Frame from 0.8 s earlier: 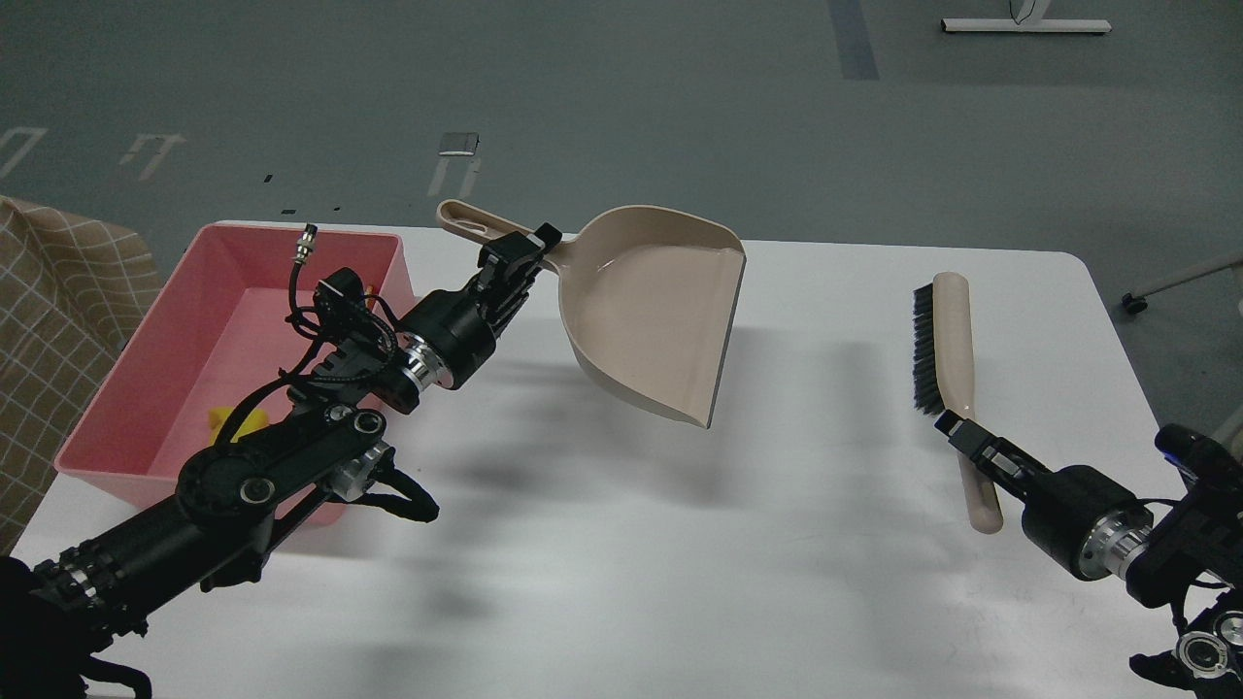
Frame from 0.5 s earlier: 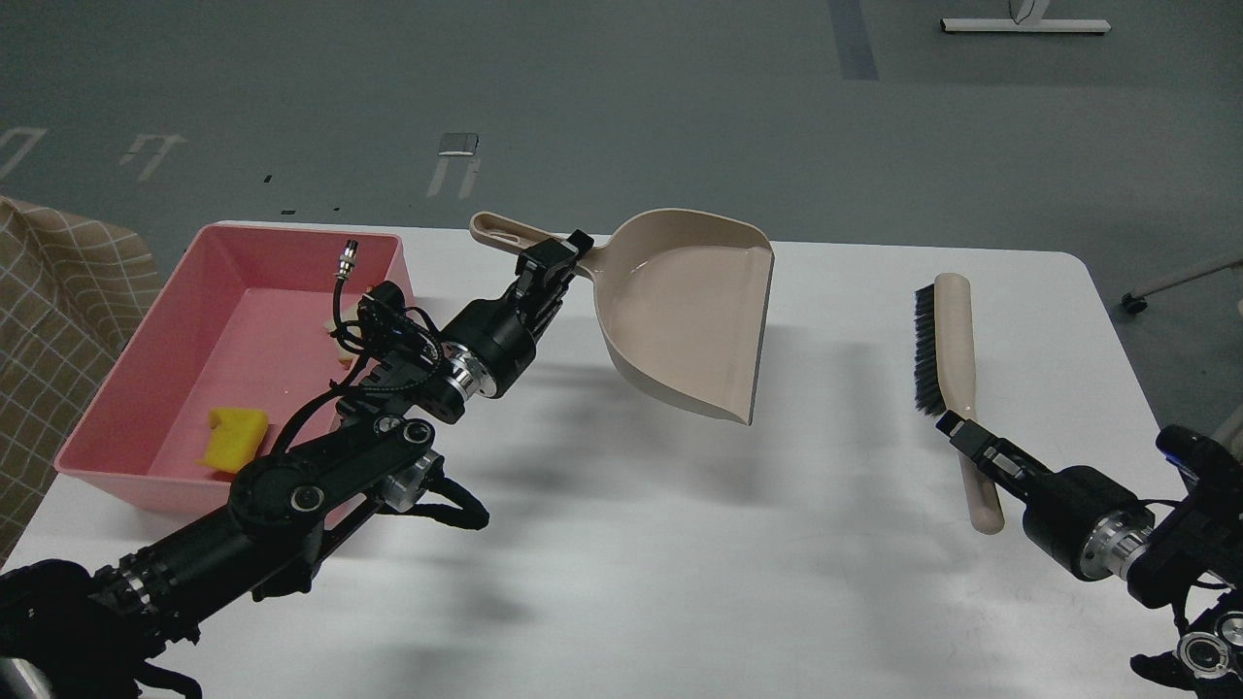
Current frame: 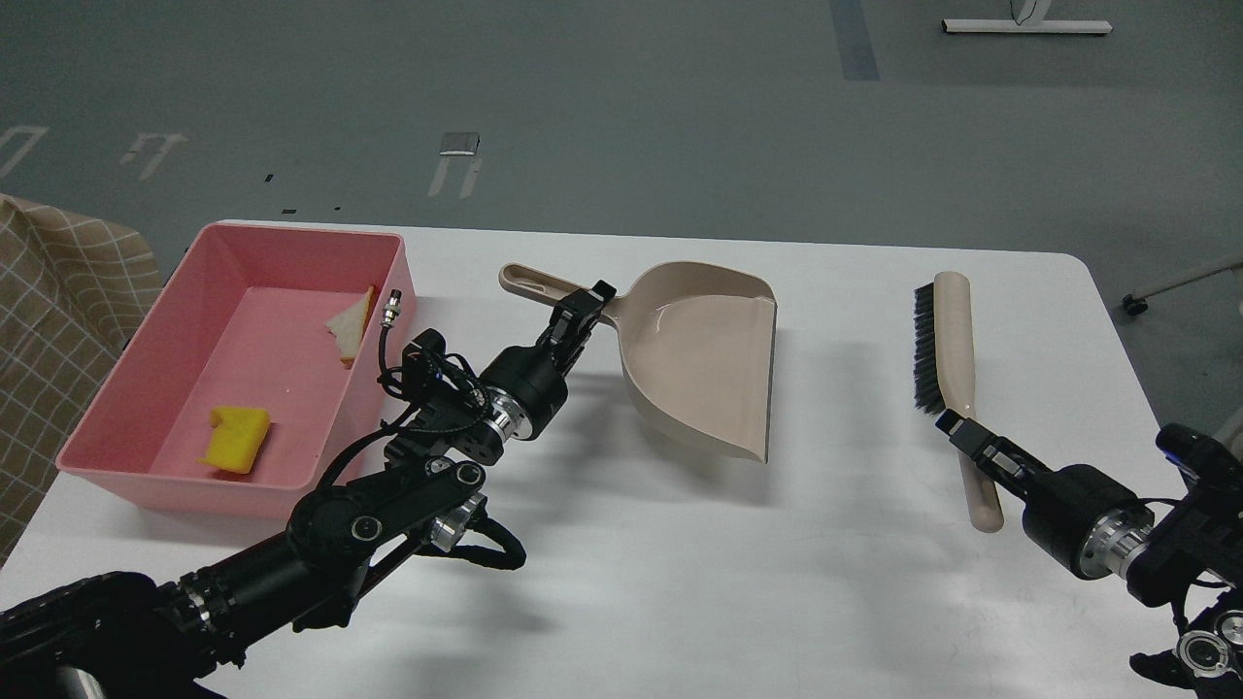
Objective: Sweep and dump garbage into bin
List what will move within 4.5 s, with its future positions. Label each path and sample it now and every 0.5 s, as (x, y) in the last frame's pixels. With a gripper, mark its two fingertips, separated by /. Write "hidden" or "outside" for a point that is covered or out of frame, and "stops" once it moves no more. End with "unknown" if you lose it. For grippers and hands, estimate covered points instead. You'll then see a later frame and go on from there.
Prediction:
beige dustpan: (684, 351) (680, 377) (681, 387) (681, 398) stops
beige hand brush: (954, 384) (969, 408) (965, 413) (960, 418) stops
robot's left gripper: (612, 293)/(611, 294) (611, 315)/(609, 319) (612, 317)/(603, 339) (632, 334)/(608, 376) (584, 322)/(555, 358) (538, 304)/(508, 339) (515, 270)/(484, 305) (503, 240)/(473, 275) (512, 230)/(483, 267) (522, 164)/(500, 211)
robot's right gripper: (942, 416)/(955, 426) (957, 437)/(971, 447) (945, 451)/(968, 467) (943, 447)/(975, 470) (944, 441)/(975, 464) (943, 435)/(974, 459) (941, 433)/(974, 457) (939, 423)/(973, 451) (997, 373)/(1030, 404) (1082, 227)/(1116, 275)

